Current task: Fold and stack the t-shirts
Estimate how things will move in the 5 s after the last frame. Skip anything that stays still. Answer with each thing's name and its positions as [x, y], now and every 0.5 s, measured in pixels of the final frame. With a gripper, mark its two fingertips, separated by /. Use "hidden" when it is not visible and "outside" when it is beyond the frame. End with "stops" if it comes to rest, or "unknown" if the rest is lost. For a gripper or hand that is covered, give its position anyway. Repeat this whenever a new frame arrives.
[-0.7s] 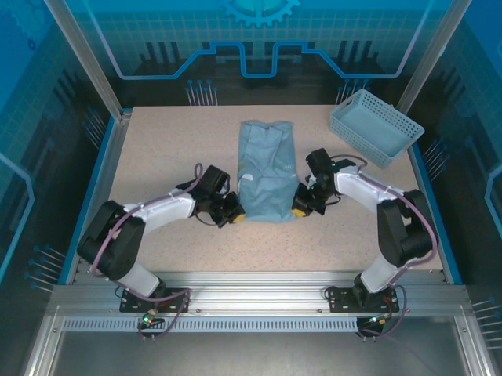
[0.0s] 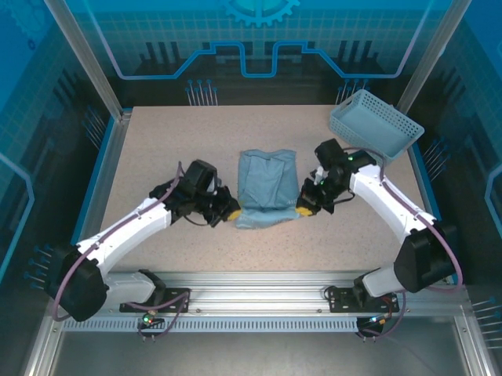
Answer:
blue printed t-shirt: [267, 189] [268, 182] [269, 175] [269, 172] [269, 172] [269, 172] [268, 170] [263, 165] [220, 149] [175, 133] [163, 128]
robot's left gripper: [238, 208]/[238, 208] [240, 150]/[241, 150] [229, 153]/[238, 143] [244, 156]/[246, 154] [241, 146]/[242, 144] [237, 146]/[245, 136] [272, 203]/[278, 190] [273, 193]/[274, 188] [225, 166]/[225, 165] [166, 152]/[166, 151] [158, 153]/[162, 141]
robot's right gripper: [300, 209]/[300, 209] [297, 152]/[297, 153] [296, 145]/[306, 155] [284, 151]/[284, 151] [285, 153]/[286, 154] [290, 127]/[297, 134] [305, 161]/[313, 172] [312, 160]/[320, 172] [312, 160]/[320, 171] [293, 162]/[302, 172] [292, 153]/[301, 163]

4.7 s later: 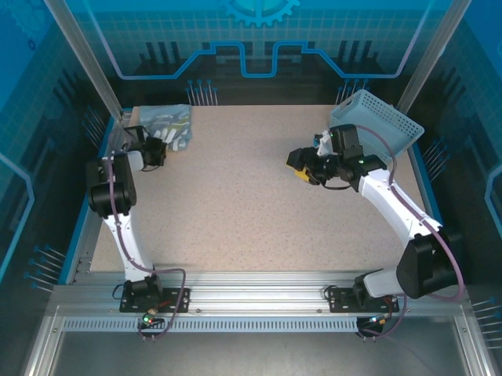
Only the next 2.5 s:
robot's left gripper: [162, 147]/[162, 147] [152, 154]/[161, 132] [145, 171]/[167, 151] [145, 186]/[173, 182] [152, 188]/[179, 185] [152, 174]/[180, 172]
robot's right gripper: [288, 160]/[298, 170] [298, 141]/[308, 153] [330, 146]/[352, 164] [336, 176]/[364, 181] [335, 180]/[362, 182] [332, 174]/[359, 175]

